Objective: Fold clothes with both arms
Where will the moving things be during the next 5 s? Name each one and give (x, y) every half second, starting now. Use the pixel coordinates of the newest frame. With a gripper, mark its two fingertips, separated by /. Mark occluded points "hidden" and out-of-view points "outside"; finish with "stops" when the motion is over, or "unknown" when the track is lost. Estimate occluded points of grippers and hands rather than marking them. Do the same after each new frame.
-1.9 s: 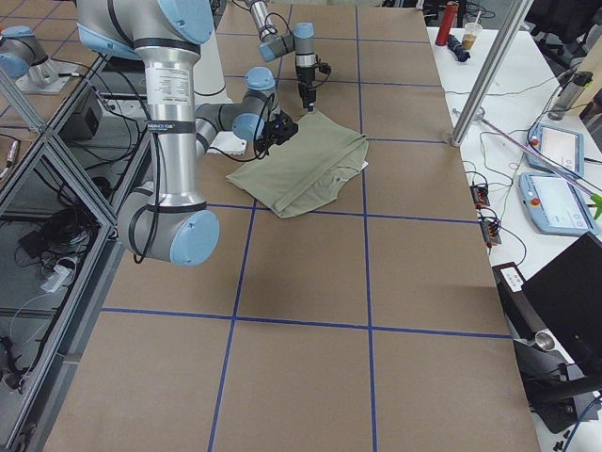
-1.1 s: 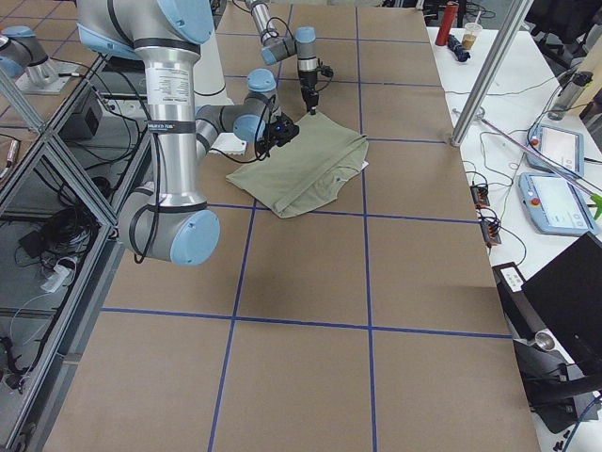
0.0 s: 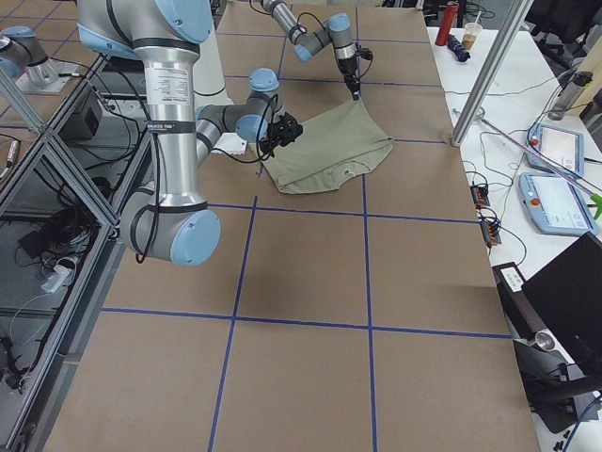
olive green shirt: (328, 149) (342, 144) (355, 140) stops
robot's left gripper: (356, 101)/(357, 101) (399, 106)/(400, 106) (408, 109)/(409, 109) (397, 100)/(402, 101) (371, 83)/(375, 83) (360, 75)/(363, 74) stops
robot's right gripper: (292, 142)/(274, 156) (298, 137)/(280, 152) (301, 137)/(283, 152) (311, 134)/(295, 149) (309, 133)/(302, 149) (303, 135)/(308, 148) (298, 140)/(305, 152) (296, 146)/(303, 157) (296, 159)/(305, 169) (294, 165)/(304, 176) (310, 148)/(319, 159)

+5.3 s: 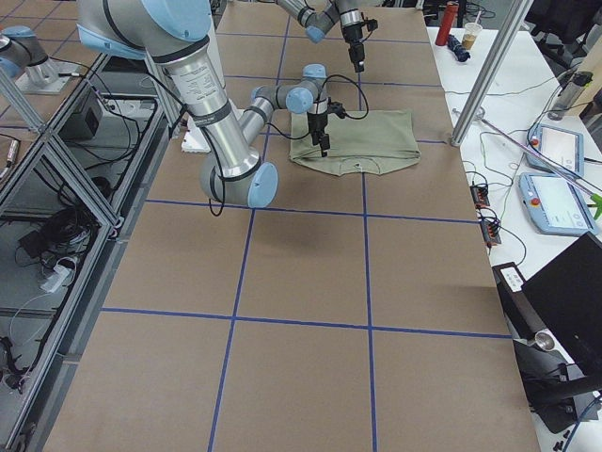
robot's left gripper: (358, 74)/(361, 73) (357, 73)/(361, 73) (357, 73)/(360, 72) (355, 72)/(359, 71) (354, 72)/(358, 71) (354, 72)/(358, 71) (354, 72)/(358, 71) (354, 72)/(358, 71) (354, 71)/(358, 70) (352, 70)/(356, 68) (320, 80)/(326, 77)
robot's right gripper: (316, 146)/(324, 157) (325, 155)/(333, 166) (328, 168)/(339, 180) (332, 152)/(338, 165) (320, 137)/(314, 151) (310, 141)/(298, 153) (308, 150)/(294, 161) (304, 154)/(293, 163) (299, 159)/(297, 160) (299, 155)/(298, 156) (295, 152)/(294, 152)

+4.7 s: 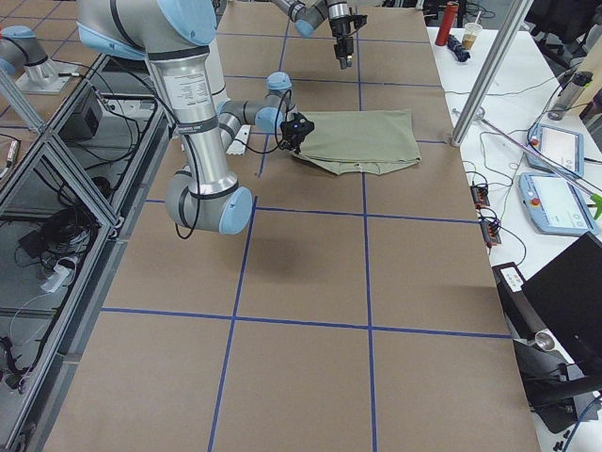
olive green shirt: (355, 140) (353, 141) (352, 142) (351, 142) (351, 142) (351, 142) (351, 142) (343, 140) stops
robot's left gripper: (342, 71)/(348, 69) (308, 85)/(314, 84) (293, 97)/(301, 98) (284, 106)/(292, 109) (285, 110)/(291, 113) (287, 113)/(293, 116) (291, 115)/(291, 115) (286, 103)/(287, 103) (276, 86)/(276, 86) (313, 81)/(313, 81) (347, 86)/(347, 86)
robot's right gripper: (298, 153)/(297, 153) (293, 152)/(293, 152) (291, 154)/(290, 154) (291, 154)/(290, 154) (290, 154)/(290, 154) (291, 154)/(290, 154) (291, 153)/(290, 154) (282, 147)/(282, 148) (273, 132)/(272, 132) (309, 127)/(308, 127) (347, 135)/(347, 136)

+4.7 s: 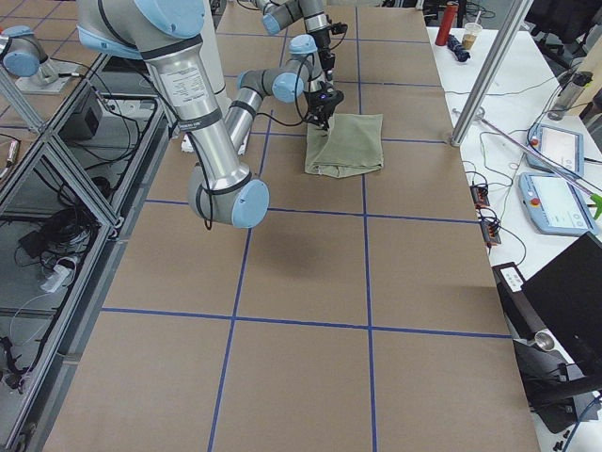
robot's left gripper: (329, 82)/(330, 82) (354, 90)/(355, 91) (380, 103)/(381, 104) (386, 93)/(391, 96) (380, 63)/(380, 66) (375, 19)/(372, 25) outside outside outside outside/(344, 1) outside/(344, 2)
robot's right gripper: (327, 129)/(326, 130) (357, 139)/(356, 139) (378, 154)/(377, 155) (407, 159)/(401, 173) (412, 201)/(409, 223) (405, 251)/(407, 280) (385, 265)/(388, 297) (370, 262)/(371, 293) (359, 262)/(360, 293) (352, 261)/(352, 291) (352, 257)/(353, 287)

